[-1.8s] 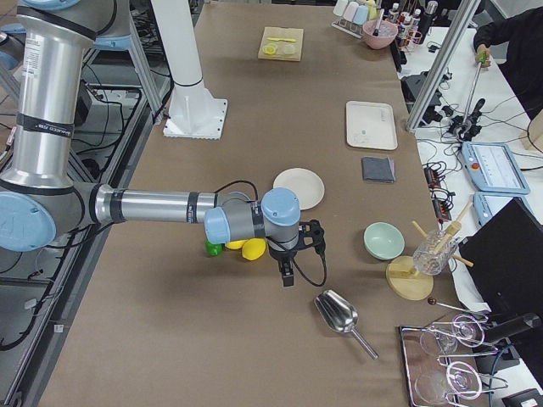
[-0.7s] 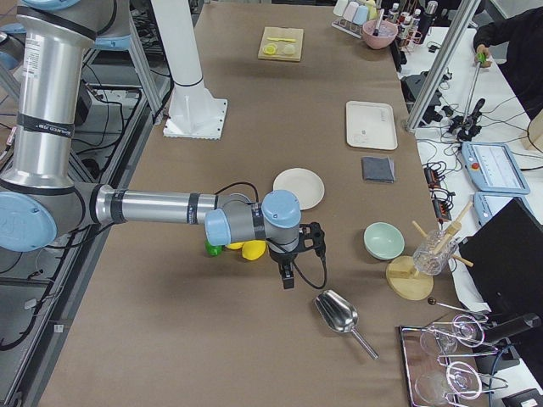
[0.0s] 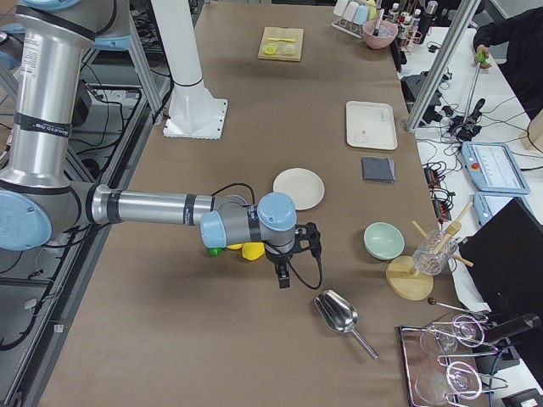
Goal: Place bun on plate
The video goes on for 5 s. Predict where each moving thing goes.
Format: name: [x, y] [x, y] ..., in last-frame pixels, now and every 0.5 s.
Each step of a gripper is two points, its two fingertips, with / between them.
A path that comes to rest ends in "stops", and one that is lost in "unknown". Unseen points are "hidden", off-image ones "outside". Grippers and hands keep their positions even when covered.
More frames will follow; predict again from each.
round cream plate: [299, 188] [299, 188] [299, 188] [299, 188] [299, 188] [299, 187] [298, 179] [294, 162] [285, 135] [282, 121] [284, 120]
robot's left gripper: outside outside outside outside outside outside outside outside outside/[297, 2] [297, 14]/[297, 20] [293, 31]/[293, 38]
robot's right gripper: [278, 253]/[283, 281] [280, 247]/[287, 275] [279, 232]/[286, 258] [294, 208]/[297, 230] [295, 205]/[298, 223] [296, 205]/[298, 220] [297, 202]/[297, 205] [297, 181]/[297, 183] [287, 147]/[287, 148] [279, 132]/[279, 133] [281, 131]/[281, 132]

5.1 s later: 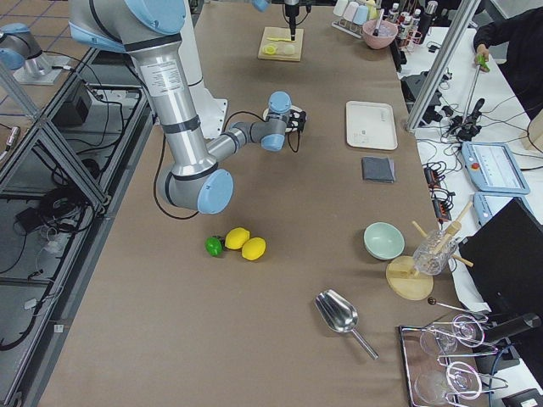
pale bun: [289, 49] [289, 49] [289, 49] [288, 49] [286, 48] [293, 52] [303, 60] [296, 83] [289, 106] [287, 114] [285, 117]
robot's left gripper: [292, 34]/[292, 41] [292, 43]/[292, 51] [292, 46]/[292, 53] [289, 47]/[290, 51] [288, 47]/[288, 49] [292, 48]/[292, 49] [304, 61]/[304, 62] [298, 88]/[299, 90] [292, 108]/[293, 110] [286, 116]/[287, 119] [284, 116]/[286, 121]
robot's right gripper: [281, 131]/[281, 132] [282, 130]/[282, 134] [289, 122]/[285, 138] [292, 119]/[288, 138] [293, 116]/[289, 134] [306, 117]/[301, 137] [315, 140]/[310, 162] [312, 184]/[310, 208] [313, 213]/[316, 238] [309, 225]/[313, 250] [308, 226]/[311, 251]

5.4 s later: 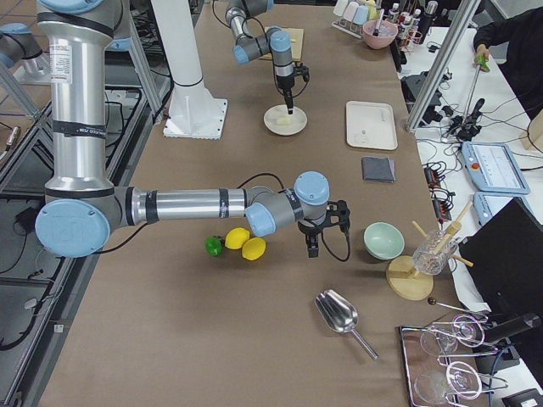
robot's left gripper: [289, 104]/[292, 113] [314, 63]/[313, 74] [331, 18]/[326, 27] outside/[315, 4] outside outside outside stops
robot's right gripper: [309, 226]/[312, 252] [309, 239]/[314, 265] [312, 249]/[320, 276] [314, 250]/[322, 278] [311, 256]/[320, 285] [309, 257]/[318, 286] [308, 255]/[317, 284] stops

